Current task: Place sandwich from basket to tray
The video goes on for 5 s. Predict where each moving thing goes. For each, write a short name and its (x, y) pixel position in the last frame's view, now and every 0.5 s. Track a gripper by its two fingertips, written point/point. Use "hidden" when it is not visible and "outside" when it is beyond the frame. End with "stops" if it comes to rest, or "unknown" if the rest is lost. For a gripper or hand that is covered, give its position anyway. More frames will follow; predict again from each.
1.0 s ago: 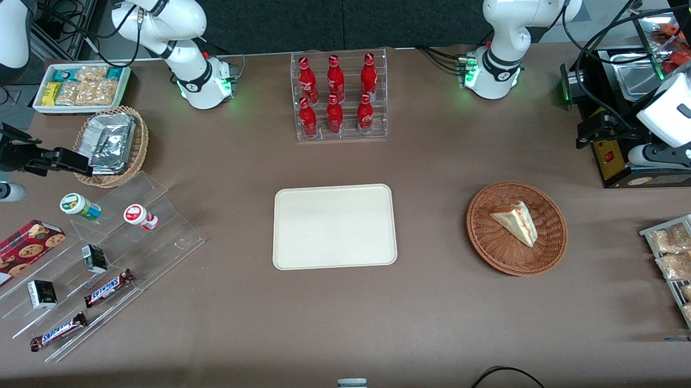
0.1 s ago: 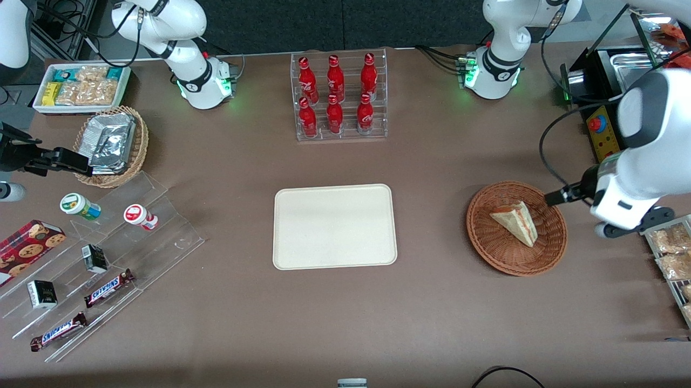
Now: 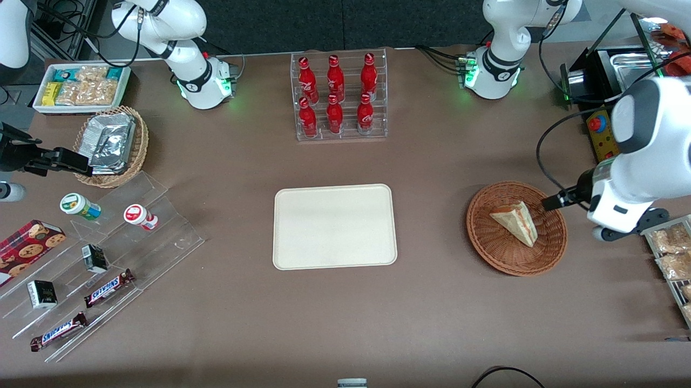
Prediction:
wrapped triangular sandwich: (517, 222) (517, 222) (517, 222) (517, 222) (517, 222) (517, 222) (520, 222) (524, 221) (473, 217) (415, 218) (375, 220)
gripper: (547, 203)/(582, 190) (530, 224)/(554, 203) (521, 230)/(540, 209) (514, 225)/(533, 205) (510, 225)/(529, 205) (509, 225)/(526, 206) (510, 220)/(517, 213) (525, 215)/(529, 211) (468, 198)/(474, 196) (404, 202)/(409, 200) (361, 206)/(367, 205)

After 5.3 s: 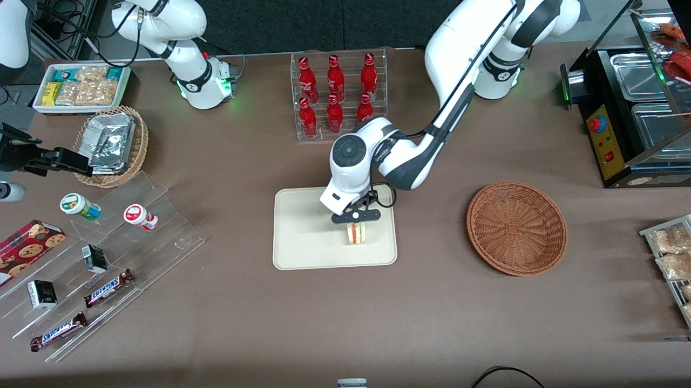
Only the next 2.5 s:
gripper: (353, 209)/(358, 208) (351, 209)/(356, 209) (348, 211)/(358, 211) (342, 214)/(373, 209) (368, 187)/(402, 175) (447, 167)/(486, 154)

